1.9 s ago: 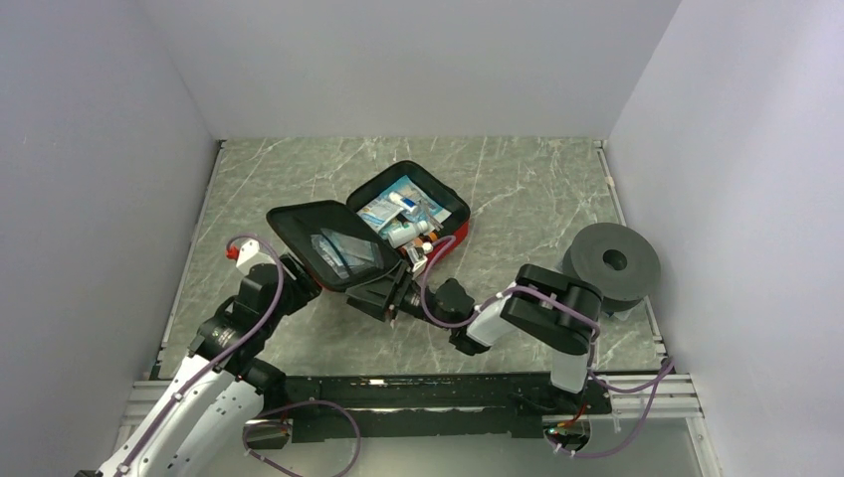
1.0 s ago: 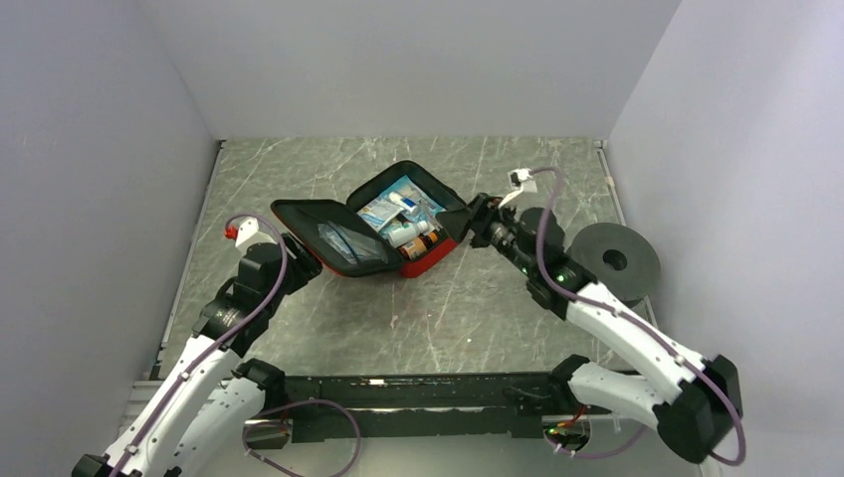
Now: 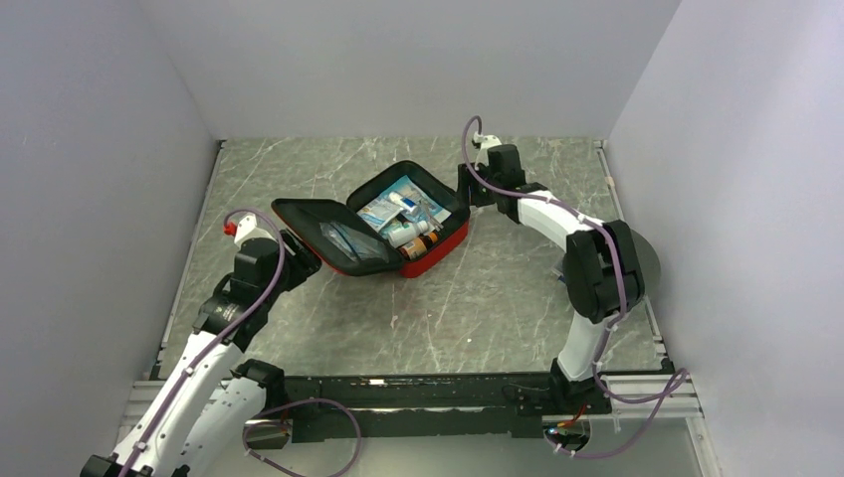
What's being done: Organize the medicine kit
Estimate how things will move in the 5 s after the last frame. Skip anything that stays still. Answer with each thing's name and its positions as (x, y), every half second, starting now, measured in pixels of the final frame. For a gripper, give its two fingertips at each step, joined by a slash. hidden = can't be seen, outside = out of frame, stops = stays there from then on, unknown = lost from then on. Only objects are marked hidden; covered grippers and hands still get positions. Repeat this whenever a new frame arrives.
red first aid kit: (376, 225) (376, 224) (369, 228) (374, 251) (382, 278) (386, 278) (389, 283) stops
robot's left gripper: (299, 264)/(319, 251) (299, 262)/(318, 249) (295, 258)/(315, 245) (295, 259)/(314, 246) (300, 260)/(319, 249) (304, 271)/(323, 260) (310, 284)/(329, 274) (315, 300)/(335, 290) (328, 325)/(343, 315) (337, 338)/(348, 331) (343, 342)/(352, 337)
robot's right gripper: (456, 197)/(474, 194) (451, 205)/(456, 204) (448, 228)/(449, 228) (452, 261)/(452, 261) (435, 294)/(445, 291) (435, 286)/(451, 281) (449, 266)/(476, 261) (451, 266)/(481, 262) (442, 278)/(472, 273) (439, 269)/(467, 266) (437, 271)/(464, 267)

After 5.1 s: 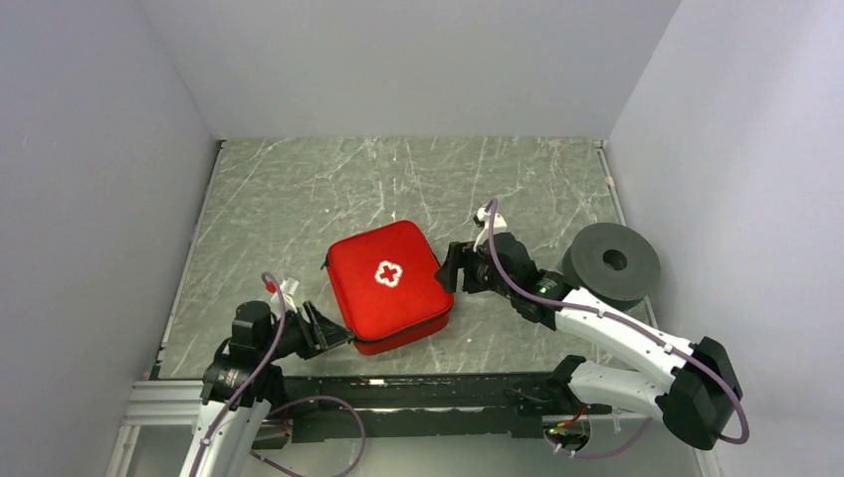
robot's left gripper: (344, 338)/(353, 333) (354, 329)/(362, 325) (375, 359)/(385, 357) (370, 345)/(383, 345) (371, 342)/(381, 344) (371, 336)/(373, 336) (364, 331)/(364, 331) (349, 332)/(349, 332) (349, 339)/(349, 339) (351, 349)/(351, 349) (348, 354)/(348, 354)
robot's right gripper: (437, 274)/(464, 270) (437, 276)/(463, 272) (442, 277)/(469, 274) (448, 277)/(476, 274) (449, 279)/(477, 275) (448, 280)/(476, 276) (446, 282)/(475, 279) (432, 279)/(460, 275) (421, 286)/(447, 281) (420, 290)/(436, 288) (428, 288)/(429, 288)

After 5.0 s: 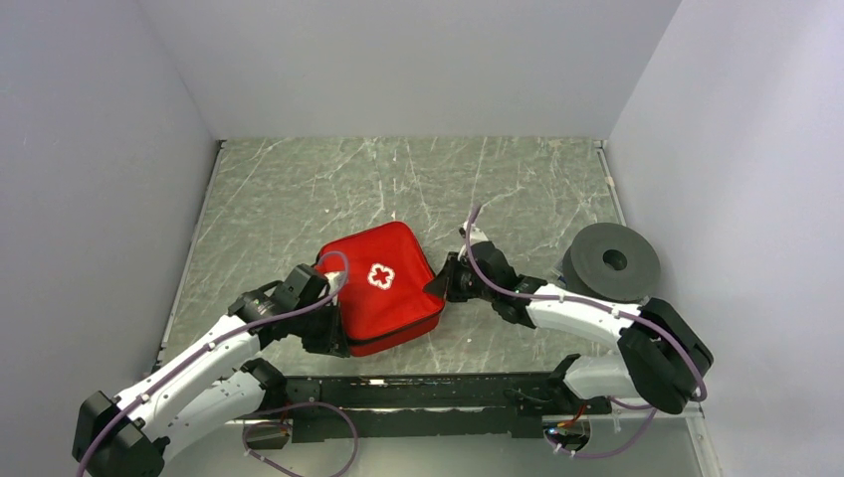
red first aid kit: (381, 289) (376, 293) (374, 297) (378, 298) (383, 297) (396, 284) (409, 273) (409, 273) (411, 271) stops
robot's left gripper: (348, 354)/(348, 354) (350, 359)/(350, 359) (351, 371)/(351, 371) (360, 375)/(360, 375) (370, 372)/(370, 372) (361, 336)/(361, 336) (368, 327)/(368, 327) (365, 327)/(365, 327) (370, 325)/(370, 325) stops
robot's right gripper: (428, 288)/(429, 288) (428, 286)/(429, 286) (425, 285)/(426, 285) (429, 283)/(430, 284) (439, 281)/(440, 282) (443, 279)/(446, 281) (442, 289)/(466, 290) (426, 310)/(448, 292) (401, 302)/(401, 302) (389, 319)/(389, 319) (392, 324)/(392, 324)

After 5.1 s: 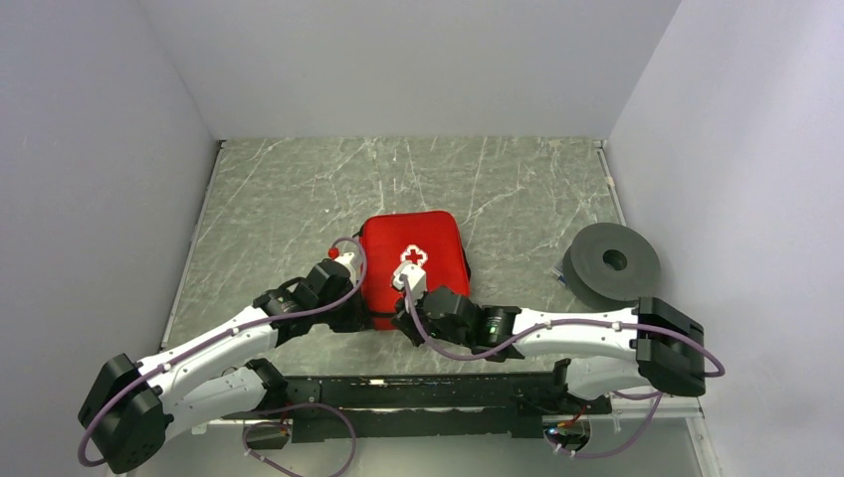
robot's right gripper: (391, 320)/(391, 320) (385, 304)/(385, 304) (384, 310)/(384, 310) (381, 313)/(381, 313) (380, 315)/(380, 315) (384, 361)/(384, 361) (401, 354)/(401, 354) (414, 288)/(414, 288) (400, 284)/(400, 284) (443, 246)/(464, 245) (456, 260)/(474, 262)

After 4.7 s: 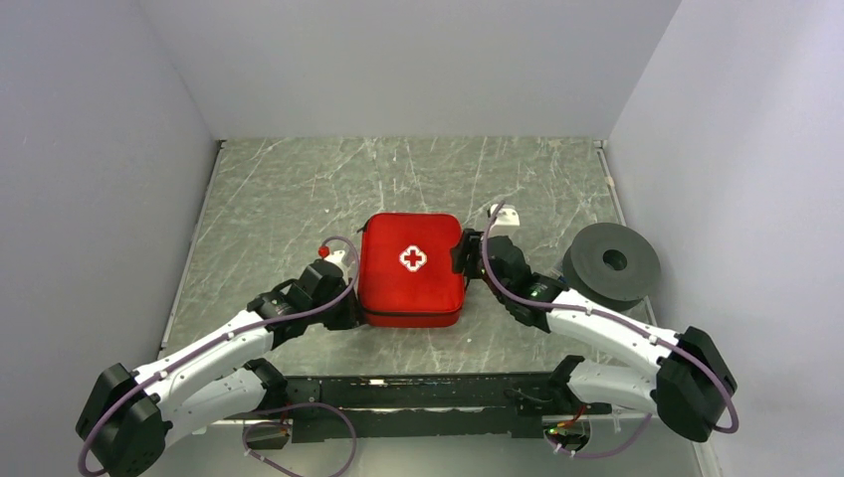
red first aid kit: (413, 270) (412, 270) (411, 270) (414, 275) (412, 283) (407, 291) stops
robot's left gripper: (364, 318)/(364, 318) (364, 318)/(364, 318) (364, 318)/(364, 318) (367, 322)/(367, 322) (375, 345)/(375, 345) (375, 363)/(375, 363) (377, 368)/(377, 368) (367, 369)/(379, 374) (342, 364)/(361, 370) (325, 340)/(351, 344) (328, 269)/(352, 267)
robot's right gripper: (453, 249)/(474, 249) (453, 261)/(469, 263) (456, 262)/(457, 263) (461, 263)/(461, 263) (459, 263)/(459, 264) (449, 266)/(449, 266) (448, 266)/(448, 266) (457, 266)/(473, 272) (472, 271)/(492, 275) (456, 287)/(475, 285) (438, 333)/(454, 321)

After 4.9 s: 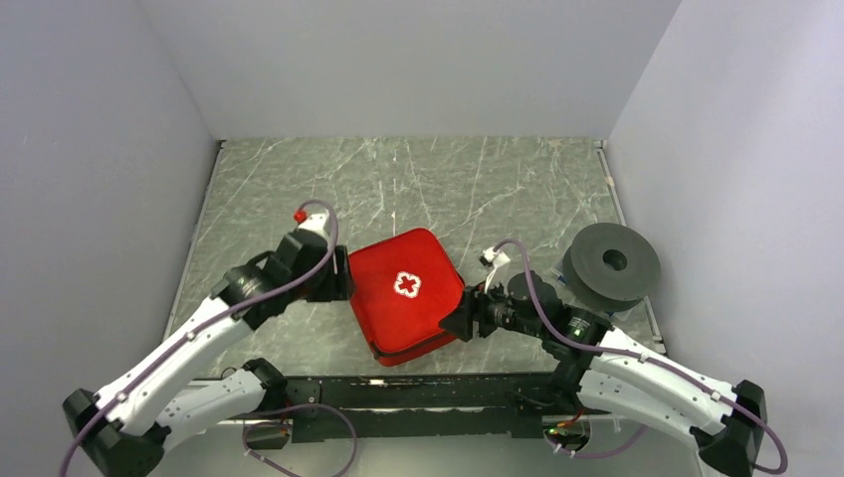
red first aid kit: (407, 296) (407, 296) (406, 297) (402, 299) (396, 297) (389, 296) (385, 295) stops
robot's left gripper: (330, 285)/(354, 285) (337, 228)/(357, 225) (364, 246)/(371, 244) (355, 261)/(360, 260) (339, 285)/(345, 283) (323, 317)/(330, 314) (317, 303)/(323, 300) (348, 296)/(359, 294) (354, 292)/(365, 289) stops
robot's right gripper: (440, 321)/(457, 312) (438, 357)/(454, 347) (440, 351)/(454, 347) (445, 334)/(458, 333) (453, 297)/(469, 297) (436, 264)/(454, 263) (460, 263)/(481, 258) (448, 318)/(469, 306) (446, 332)/(470, 320) (446, 323)/(471, 315) (451, 312)/(468, 310)

